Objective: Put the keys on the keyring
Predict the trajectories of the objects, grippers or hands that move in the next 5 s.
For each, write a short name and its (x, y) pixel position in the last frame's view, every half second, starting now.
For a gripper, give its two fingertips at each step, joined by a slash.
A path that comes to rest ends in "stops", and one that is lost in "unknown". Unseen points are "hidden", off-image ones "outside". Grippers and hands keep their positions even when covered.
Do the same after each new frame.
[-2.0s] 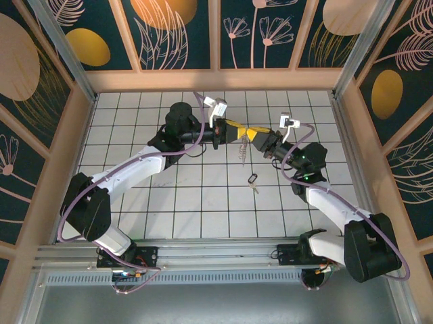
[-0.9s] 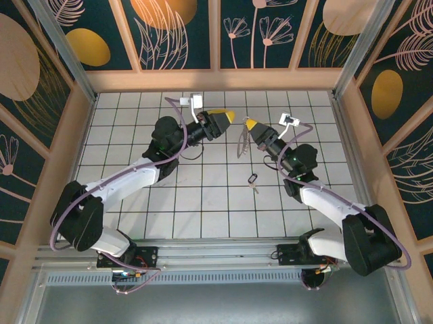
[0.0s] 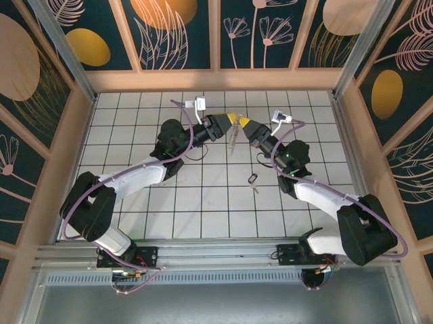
metal keyring plate with rings: (233, 136) (235, 136) (235, 138) (234, 137) (234, 136) (242, 138) (245, 145) (244, 149) (244, 150) (245, 146) (242, 142)
robot's left gripper: (233, 115)/(236, 115) (234, 116)/(236, 116) (235, 117)/(237, 118) (235, 117)/(236, 118) (236, 117)/(236, 117) (237, 121)/(238, 121) (244, 126)/(244, 127) (245, 131)/(245, 131) (245, 132)/(245, 132) (244, 128)/(245, 130) (228, 115)/(233, 116)
robot's right gripper: (242, 118)/(242, 118) (241, 118)/(241, 118) (240, 118)/(240, 118) (240, 118)/(240, 118) (240, 117)/(240, 117) (254, 114)/(256, 114) (255, 122)/(257, 122) (252, 130)/(254, 129) (248, 131)/(249, 130) (249, 130)/(249, 130) (246, 126)/(246, 126)

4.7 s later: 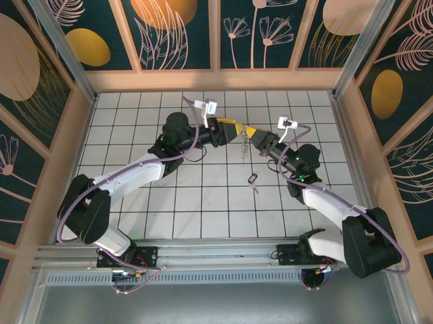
metal keyring plate with rings: (245, 143) (240, 142) (234, 141) (233, 139) (233, 137) (234, 138) (235, 141) (241, 141) (243, 143) (245, 146) (246, 141)
robot's left gripper: (236, 123)/(242, 126) (226, 119)/(231, 120) (229, 120)/(231, 120) (231, 121)/(233, 121) (232, 122)/(234, 122) (233, 122)/(234, 122) (234, 123)/(234, 123) (240, 123)/(240, 123) (244, 127)/(244, 127) (244, 128)/(244, 128) (231, 116)/(237, 117)
robot's right gripper: (249, 128)/(249, 128) (247, 122)/(247, 122) (244, 119)/(244, 119) (242, 119)/(242, 119) (239, 120)/(239, 120) (238, 120)/(238, 120) (239, 120)/(240, 120) (256, 120)/(257, 120) (249, 127)/(250, 126) (249, 127)/(249, 127) (251, 124)/(251, 124)

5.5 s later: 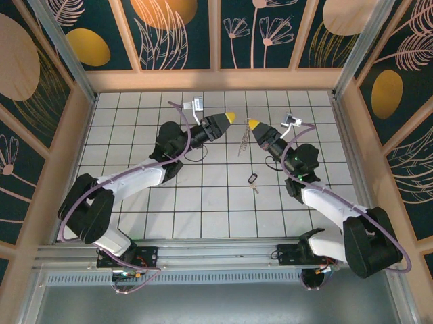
metal keyring plate with rings: (244, 138) (242, 137) (238, 138) (238, 139) (235, 139) (235, 140) (243, 146) (241, 151) (236, 156) (233, 160) (231, 159)
robot's left gripper: (232, 115)/(234, 115) (235, 119)/(238, 119) (236, 121)/(238, 120) (237, 121)/(238, 120) (237, 121)/(238, 121) (238, 121)/(238, 121) (240, 126)/(240, 126) (239, 130)/(239, 130) (235, 138)/(235, 138) (230, 142)/(230, 143) (230, 142)/(230, 142)
robot's right gripper: (251, 121)/(251, 121) (248, 119)/(248, 119) (244, 120)/(244, 120) (243, 120)/(243, 120) (242, 121)/(242, 121) (242, 120)/(243, 121) (266, 117)/(267, 118) (266, 133)/(270, 135) (266, 148)/(272, 152) (253, 172)/(259, 174) (248, 178)/(254, 178)

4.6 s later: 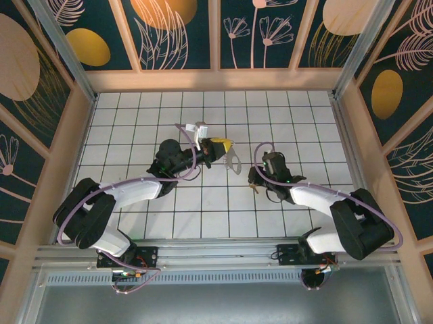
key with black tag: (253, 182) (253, 182) (253, 182) (253, 182) (253, 182) hidden hidden hidden hidden (249, 156) (251, 154)
robot's right gripper: (252, 172)/(258, 174) (248, 179)/(254, 179) (250, 179)/(254, 179) (250, 180)/(254, 180) (250, 180)/(254, 180) (250, 180)/(254, 180) (249, 180)/(254, 180) (250, 181)/(254, 181) (253, 181)/(253, 181) (251, 155)/(251, 155) (253, 150)/(253, 150)

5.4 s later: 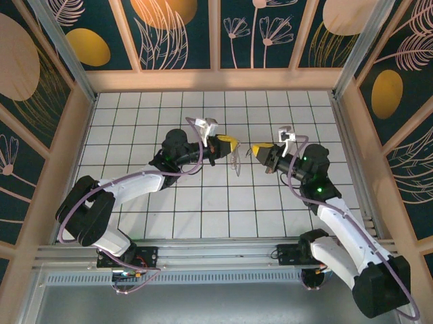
key with black tag: (250, 152) (254, 146) (244, 146) stops
robot's right gripper: (254, 146)/(254, 146) (259, 140)/(259, 140) (248, 140)/(248, 140) (245, 140)/(245, 140) (245, 137)/(245, 137) (246, 138)/(246, 138) (245, 140)/(245, 140) (245, 139)/(245, 139) (245, 141)/(245, 141) (244, 143)/(244, 143) (245, 147)/(249, 144)

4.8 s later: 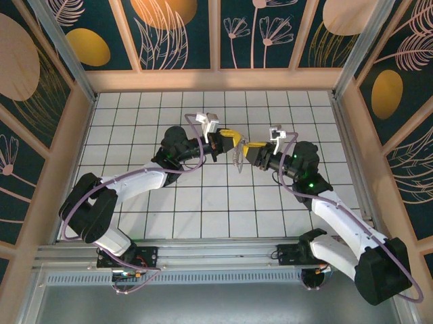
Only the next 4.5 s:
metal keyring plate with rings: (238, 155) (236, 151) (237, 149) (237, 148) (237, 147) (237, 146) (239, 145) (236, 145) stops
key with black tag: (242, 146) (240, 142) (241, 140) (241, 137) (240, 136) (240, 136) (241, 136) (242, 136) (239, 138) (236, 142)
robot's left gripper: (240, 136)/(240, 136) (238, 134)/(238, 134) (237, 130)/(237, 130) (237, 128)/(237, 128) stops
robot's right gripper: (244, 147)/(248, 145) (251, 141)/(255, 139) (251, 130)/(256, 127) (248, 126)/(251, 124) (246, 127)/(247, 125) (245, 128)/(247, 126) (245, 129)/(246, 128) (245, 129)/(245, 129) (242, 132)/(242, 132) (239, 137)/(240, 137)

